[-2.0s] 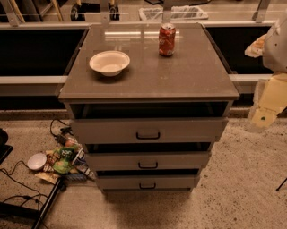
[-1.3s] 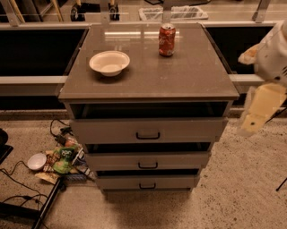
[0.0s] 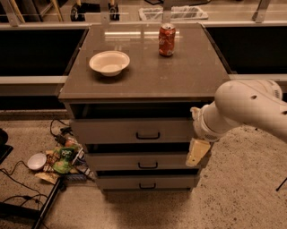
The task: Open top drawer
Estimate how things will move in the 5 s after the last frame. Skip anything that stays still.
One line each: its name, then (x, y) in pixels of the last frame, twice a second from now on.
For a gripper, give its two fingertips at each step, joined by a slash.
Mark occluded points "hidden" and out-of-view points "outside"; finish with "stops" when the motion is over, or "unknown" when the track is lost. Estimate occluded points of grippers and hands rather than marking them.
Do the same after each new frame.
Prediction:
grey top drawer: (148, 125) (148, 125) (148, 125) (148, 126) (148, 130) (149, 134) (149, 135) (149, 135) (149, 135) (149, 136) (149, 138)
robot gripper: (191, 165)/(193, 110) (187, 161)/(190, 111) (184, 158)/(187, 112) (183, 149)/(184, 116) (188, 140)/(188, 133) (190, 140)/(190, 136) (190, 140)/(190, 136) (190, 146)/(190, 133) (190, 160)/(190, 124) (191, 164)/(192, 127) (196, 172)/(198, 141)

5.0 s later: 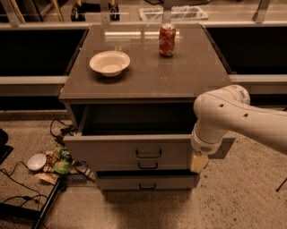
grey top drawer: (149, 138) (149, 140) (149, 144) (149, 148) (150, 149) (150, 150) (150, 149) (150, 152) (150, 161) (151, 168) (151, 170)
robot gripper: (196, 172)/(198, 141) (197, 160)/(197, 151) (199, 159)/(199, 155) (201, 164)/(201, 155) (199, 170)/(201, 150) (199, 177)/(201, 144) (199, 187)/(202, 136) (202, 201)/(206, 155) (204, 196)/(205, 173) (205, 199)/(205, 182) (205, 215)/(208, 174)

